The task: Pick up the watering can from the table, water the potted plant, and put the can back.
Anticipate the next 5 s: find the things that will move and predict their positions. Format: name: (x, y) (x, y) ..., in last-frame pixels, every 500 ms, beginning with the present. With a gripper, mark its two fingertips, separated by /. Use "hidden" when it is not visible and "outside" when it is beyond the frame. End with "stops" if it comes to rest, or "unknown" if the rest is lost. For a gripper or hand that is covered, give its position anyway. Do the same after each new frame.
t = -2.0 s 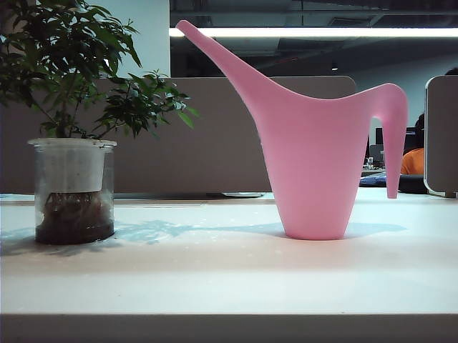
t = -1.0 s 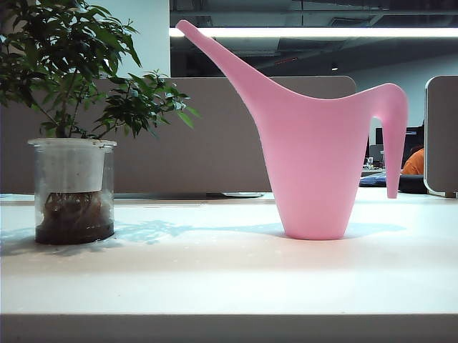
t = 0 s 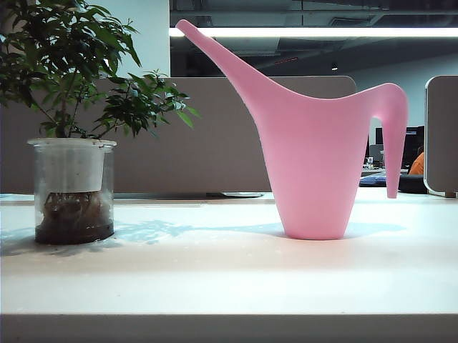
pink watering can: (311, 141) (311, 141) (311, 141) (311, 141) (311, 141) (311, 141) (311, 141) (311, 141) (311, 141) (321, 140) (323, 124)
robot's right gripper: outside outside outside outside outside (430, 136)/outside (396, 153)/(445, 151) (372, 129)/(417, 129) (369, 137)/(405, 136) (384, 139)/(404, 139) (392, 113)/(409, 110)

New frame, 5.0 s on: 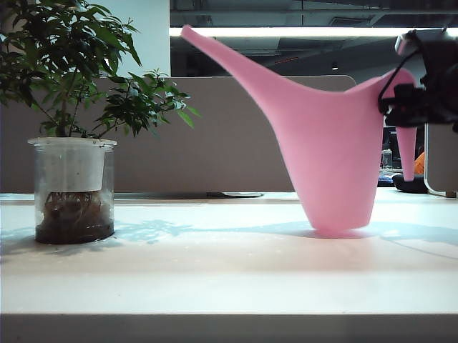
pink watering can: (324, 132) (313, 47) (294, 8) (278, 13) (242, 39) (241, 34) (243, 38) (244, 43) (263, 51) (286, 53) (297, 95)
robot's right gripper: (389, 120)/(405, 118) (374, 24)/(390, 20) outside outside outside outside outside outside (318, 10)/outside (344, 41)/(359, 39) (356, 104)/(372, 105)

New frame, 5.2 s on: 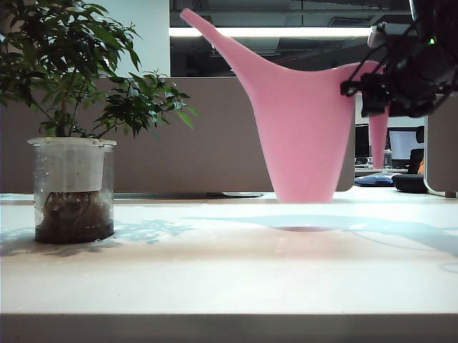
pink watering can: (301, 112) (310, 114) (313, 120) (315, 139) (314, 141) stops
robot's left gripper: outside outside outside outside outside outside outside outside (44, 55)/(44, 55) (6, 54)/(6, 54) outside
robot's right gripper: (363, 113)/(381, 114) (378, 112)/(396, 112) (380, 117)/(398, 117) (378, 139)/(403, 139) (386, 137)/(414, 137) (390, 153)/(427, 151) (425, 95)/outside outside outside outside outside

